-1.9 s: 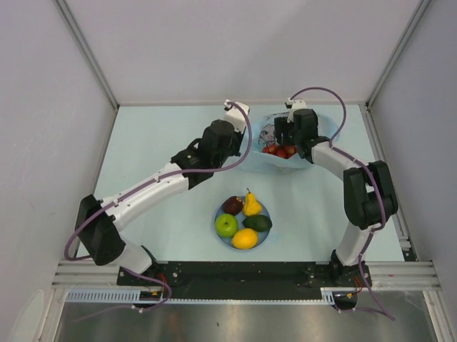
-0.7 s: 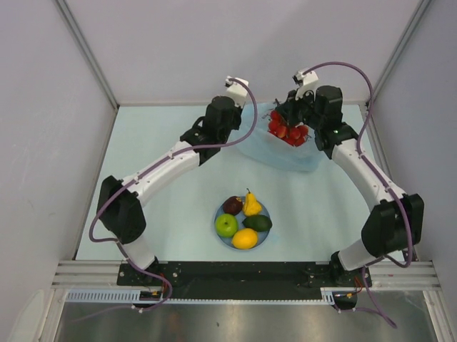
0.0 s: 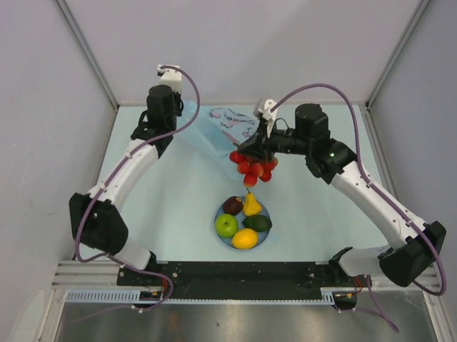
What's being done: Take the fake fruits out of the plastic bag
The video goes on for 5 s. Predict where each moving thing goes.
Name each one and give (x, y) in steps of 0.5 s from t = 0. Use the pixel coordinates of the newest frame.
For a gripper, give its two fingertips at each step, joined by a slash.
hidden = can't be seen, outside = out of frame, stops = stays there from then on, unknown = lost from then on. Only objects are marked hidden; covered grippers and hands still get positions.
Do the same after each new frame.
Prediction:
light blue plastic bag: (218, 135) (216, 140) (203, 156) stops
bunch of red fruits: (253, 167) (263, 195) (257, 214) (249, 213) (251, 215) (255, 212) (252, 213) (247, 224) (245, 223) (246, 224) (249, 221)
robot's left gripper: (170, 97)/(170, 97) (144, 99)/(173, 110) (114, 124)/(145, 136) (100, 146)/(134, 153) (126, 158)/(154, 169) (143, 164)/(164, 181) (147, 175)/(147, 175) (148, 173)/(148, 173) (149, 173)/(149, 173) (150, 173)/(150, 173) (154, 169)/(154, 169)
robot's right gripper: (239, 148)/(239, 148) (245, 182)/(245, 182) (240, 202)/(240, 202) (229, 202)/(229, 202) (233, 205)/(233, 205) (239, 198)/(239, 198) (233, 200)/(233, 200) (228, 213)/(228, 213) (225, 212)/(225, 211) (219, 225)/(222, 208) (213, 193)/(219, 176)

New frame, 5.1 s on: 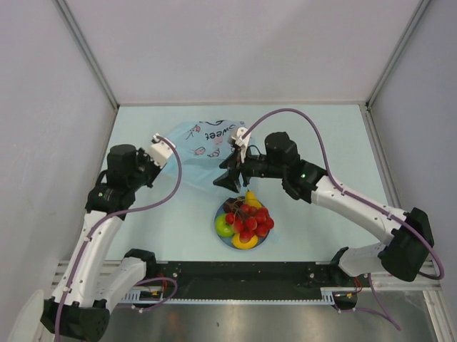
light blue plastic bag: (207, 155) (213, 153) (215, 145) (211, 145) (207, 148) (206, 148) (205, 148) (200, 148) (195, 147) stops
small dark maroon fruit: hidden hidden (221, 147) hidden hidden hidden hidden hidden hidden (199, 154) (189, 150)
robot's left gripper: (156, 165)/(156, 165) (172, 158)/(172, 158) (181, 169)/(181, 169) (181, 178)/(181, 178) (181, 185)/(181, 185) (180, 185)/(180, 185) (179, 184)/(179, 184) (177, 187)/(177, 187) (178, 188)/(178, 188) (166, 181)/(166, 181) (139, 163)/(158, 170)
robot's right gripper: (213, 182)/(218, 167) (207, 165)/(208, 162) (217, 139)/(219, 137) (209, 150)/(221, 139) (211, 152)/(219, 145) (211, 156)/(212, 156) (205, 150)/(215, 141) (205, 148)/(217, 139) (191, 143)/(197, 139) (198, 156)/(203, 152) (188, 152)/(193, 148)

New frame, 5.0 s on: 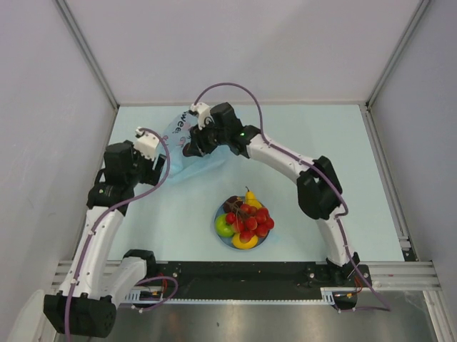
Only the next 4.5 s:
small dark maroon fruit: (189, 150) (218, 169) (230, 188) (234, 196) (238, 201) (239, 203) stops
robot's left gripper: (137, 160)/(159, 169) (130, 146)/(158, 153) (133, 146)/(160, 153) (134, 148)/(161, 155) (135, 149)/(162, 157) (137, 151)/(163, 159) (138, 152)/(164, 160) (139, 153)/(166, 161) (139, 151)/(165, 159) (135, 150)/(162, 157)
robot's right gripper: (189, 151)/(195, 147) (220, 172)/(223, 165) (232, 191)/(232, 185) (234, 199)/(234, 194) (235, 203)/(236, 199) (237, 206)/(237, 201) (235, 205)/(236, 197) (230, 191)/(232, 183) (226, 156)/(236, 140) (275, 148)/(296, 133)

